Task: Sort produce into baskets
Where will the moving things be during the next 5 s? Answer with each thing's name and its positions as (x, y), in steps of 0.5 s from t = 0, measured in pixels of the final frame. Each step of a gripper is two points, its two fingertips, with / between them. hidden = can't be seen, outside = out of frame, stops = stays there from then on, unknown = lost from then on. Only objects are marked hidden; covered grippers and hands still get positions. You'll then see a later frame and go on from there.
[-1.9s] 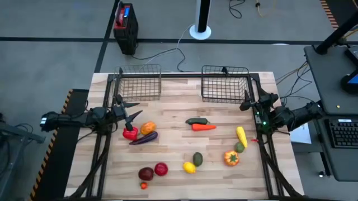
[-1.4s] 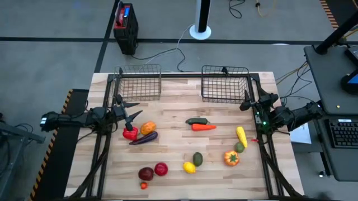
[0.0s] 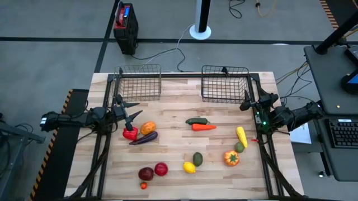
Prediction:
robot's left gripper: (140, 104)/(142, 110) (140, 104)/(142, 110) (138, 103)/(139, 107) (139, 101)/(138, 105) (144, 109)/(146, 114) (135, 124)/(136, 130) (131, 125)/(132, 132) (131, 126)/(132, 134) (130, 127)/(132, 137) stops
robot's right gripper: (243, 91)/(256, 87) (244, 90)/(254, 88) (245, 89)/(253, 90) (240, 90)/(245, 88) (227, 90)/(236, 85) (222, 97)/(233, 90) (218, 101)/(229, 94) stops

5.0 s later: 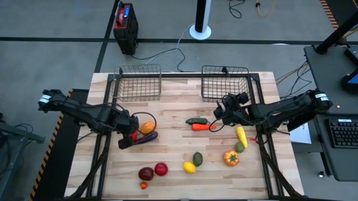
red bell pepper: (130, 133) (130, 133) (130, 133) (130, 133) (130, 133) (130, 134) (130, 134) (131, 134) (133, 132) (144, 122) (154, 115)
robot's left gripper: (131, 128)/(132, 140) (132, 125)/(133, 137) (131, 124)/(133, 138) (133, 124)/(135, 138) (132, 125)/(134, 139) (129, 125)/(131, 139) (129, 126)/(131, 139) (130, 127)/(132, 139) (130, 128)/(132, 139) (134, 117)/(136, 129) (155, 108)/(157, 123)

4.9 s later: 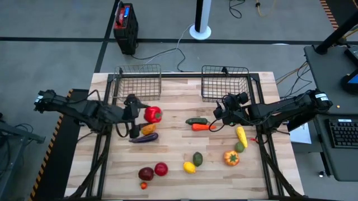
red bell pepper: (153, 114) (157, 116) (161, 119) (166, 121) (171, 113) (174, 105) (164, 92) (149, 87) (142, 90) (134, 92) (137, 85)
robot's left gripper: (152, 108)/(154, 122) (159, 111)/(160, 126) (161, 113)/(163, 128) (164, 115)/(165, 129) (164, 113)/(166, 128) (172, 96)/(177, 109) (159, 85)/(163, 98) (147, 82)/(150, 95) (140, 85)/(143, 97) (132, 86)/(134, 98) (134, 79)/(136, 90)

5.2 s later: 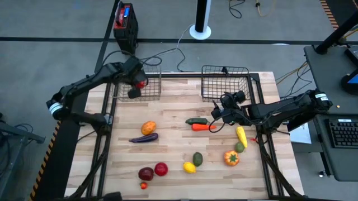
robot's left gripper: (137, 76)/(139, 87) (144, 75)/(146, 85) (143, 74)/(145, 85) (143, 76)/(145, 86) (139, 77)/(146, 84) (139, 76)/(146, 82) (139, 75)/(147, 81) (139, 76)/(147, 82) (137, 78)/(145, 84) stops

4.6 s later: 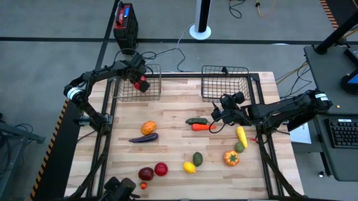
robot's left gripper: (136, 79)/(143, 86) (136, 79)/(143, 86) (138, 79)/(144, 87) (139, 79)/(145, 86) (139, 79)/(146, 86) (139, 80)/(145, 86) (138, 80)/(145, 87) (138, 79)/(145, 87) (138, 69)/(146, 77) (145, 78)/(153, 89) (150, 96)/(157, 108)
robot's right gripper: (213, 102)/(223, 95) (213, 102)/(223, 95) (213, 102)/(223, 95) (213, 102)/(223, 95) (213, 102)/(223, 95) (213, 102)/(223, 95) (213, 102)/(223, 95) (213, 102)/(223, 95) (213, 102)/(223, 95) (211, 105)/(221, 97) (204, 124)/(207, 112)

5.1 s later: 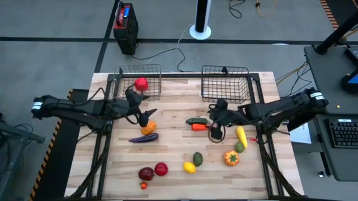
orange carrot: (203, 127) (203, 127) (203, 127) (203, 127) (203, 128) (202, 128) (194, 128) (180, 121) stops
robot's left gripper: (150, 98)/(157, 109) (153, 101)/(159, 112) (155, 102)/(161, 113) (156, 100)/(162, 112) (158, 100)/(164, 113) (161, 102)/(166, 115) (165, 107)/(168, 121) (166, 108)/(167, 123) (178, 111)/(178, 127) (179, 112)/(178, 126) (178, 112)/(178, 122)
robot's right gripper: (204, 126)/(207, 113) (212, 136)/(214, 123) (211, 134)/(213, 122) (209, 133)/(212, 122) (209, 132)/(210, 126) (210, 131)/(210, 129) (199, 131)/(199, 129) (181, 123)/(181, 121) stops

